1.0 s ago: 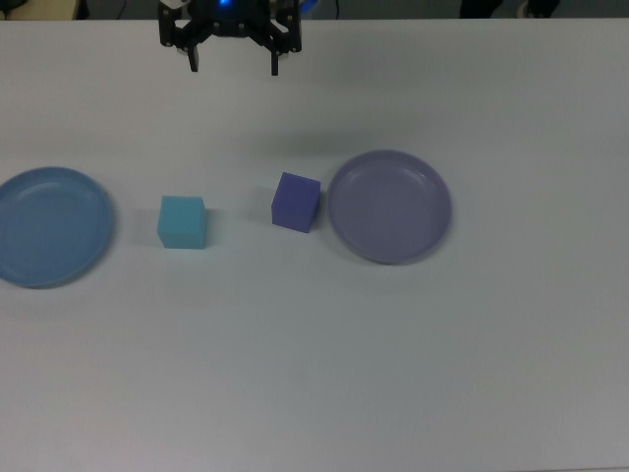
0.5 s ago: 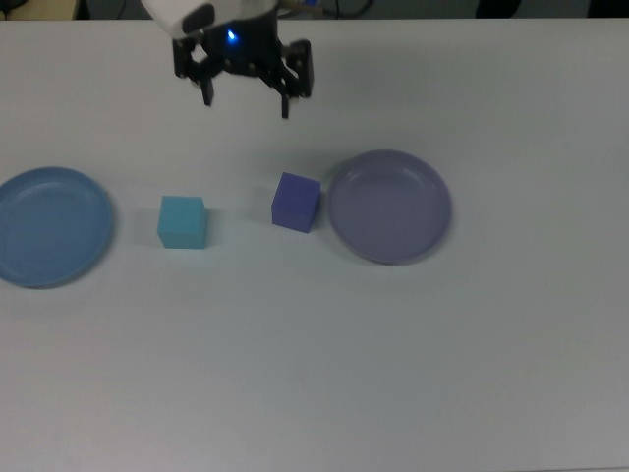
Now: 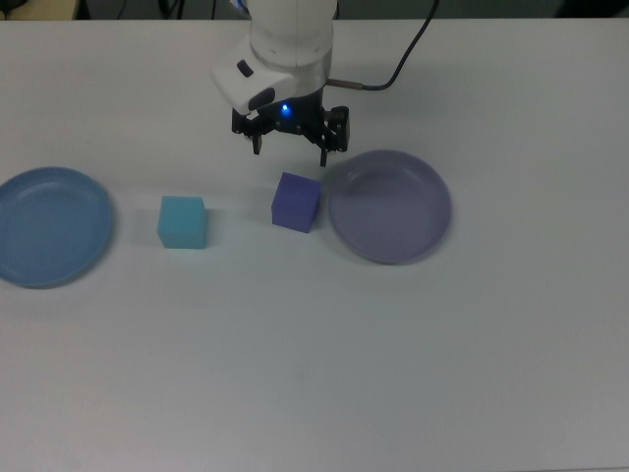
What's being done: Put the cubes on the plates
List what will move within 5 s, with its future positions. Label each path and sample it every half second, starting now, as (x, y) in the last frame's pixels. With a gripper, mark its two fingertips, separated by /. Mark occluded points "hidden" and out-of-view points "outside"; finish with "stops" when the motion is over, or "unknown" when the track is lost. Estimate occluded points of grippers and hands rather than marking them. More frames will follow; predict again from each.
purple cube: (296, 203) (296, 203) (296, 203) (309, 204) (356, 196) (382, 199) (391, 201) stops
gripper: (261, 151)/(322, 162) (273, 177)/(329, 185) (276, 195)/(324, 201) (281, 196)/(320, 200) (341, 188)/(381, 186) (369, 193)/(405, 188) (366, 177)/(422, 169) (203, 173)/(267, 179) (166, 210)/(226, 207) (147, 210)/(206, 212) (163, 220)/(213, 226)

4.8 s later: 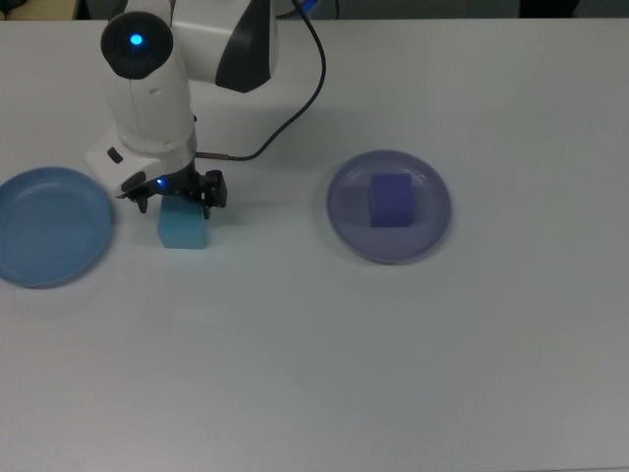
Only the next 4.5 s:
light blue cube: (183, 222) (188, 229) (53, 188) (26, 214) (23, 233) stops
gripper: (146, 209)/(204, 214) (172, 227)/(209, 232) (41, 186)/(83, 191) (13, 211)/(51, 218) outside/(43, 205) (53, 72)/(128, 70) (170, 48)/(245, 59) (182, 49)/(255, 59) (178, 44)/(254, 51) (169, 31)/(247, 39)

